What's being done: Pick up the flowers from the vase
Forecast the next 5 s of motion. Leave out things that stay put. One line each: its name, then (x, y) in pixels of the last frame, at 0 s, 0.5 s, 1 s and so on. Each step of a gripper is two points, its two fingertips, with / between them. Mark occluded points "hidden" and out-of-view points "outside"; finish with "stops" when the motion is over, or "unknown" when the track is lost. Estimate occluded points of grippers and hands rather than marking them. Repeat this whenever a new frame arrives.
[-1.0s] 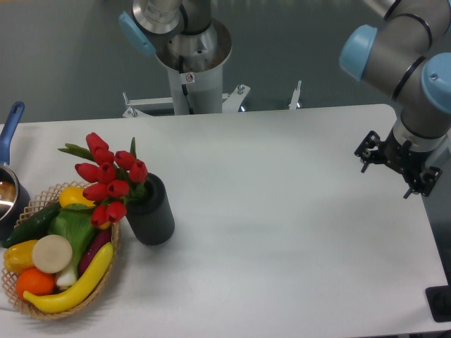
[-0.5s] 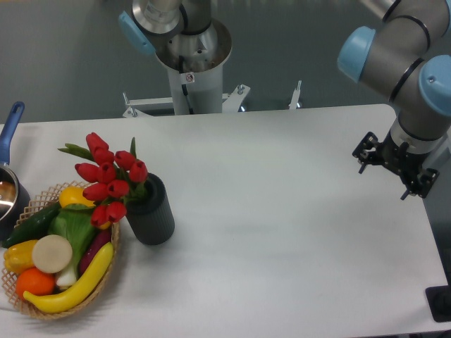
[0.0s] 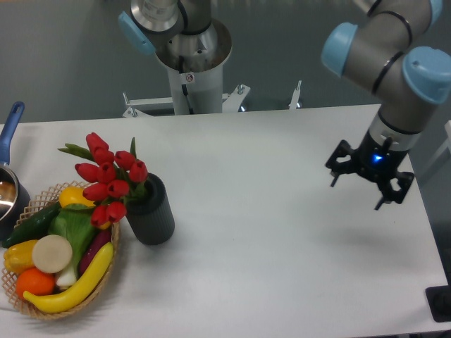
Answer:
red tulip bouquet: (113, 179) (113, 179) (113, 179) (113, 179) (113, 179) (111, 179) (107, 178) (110, 180) (113, 173) (117, 162) (124, 152)
gripper: (376, 206)/(335, 185) (315, 202)/(277, 177) (252, 190)/(217, 163) (184, 190)/(157, 158) (162, 193)/(137, 159) (140, 200)/(119, 165) (124, 192)/(118, 182) (125, 189)/(121, 183) (124, 182)/(119, 175) (125, 174)/(121, 167) (129, 166)/(124, 159)

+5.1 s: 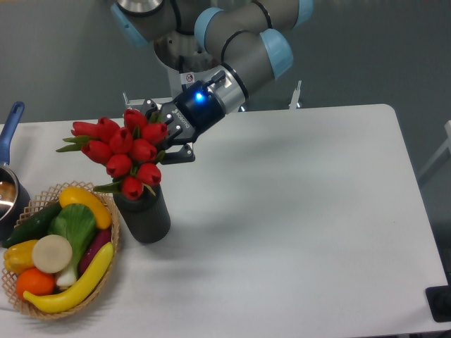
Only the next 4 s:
red tulip bouquet: (125, 151) (143, 142) (166, 138) (209, 149) (252, 161) (287, 175) (300, 194) (292, 207) (286, 210)
gripper: (130, 165)/(124, 157) (141, 153)/(134, 144) (159, 150)/(151, 142) (202, 146)/(194, 138) (252, 165)/(243, 160) (288, 172)/(280, 170) (305, 185)/(299, 184) (299, 188)/(292, 185) (294, 190)/(288, 188)

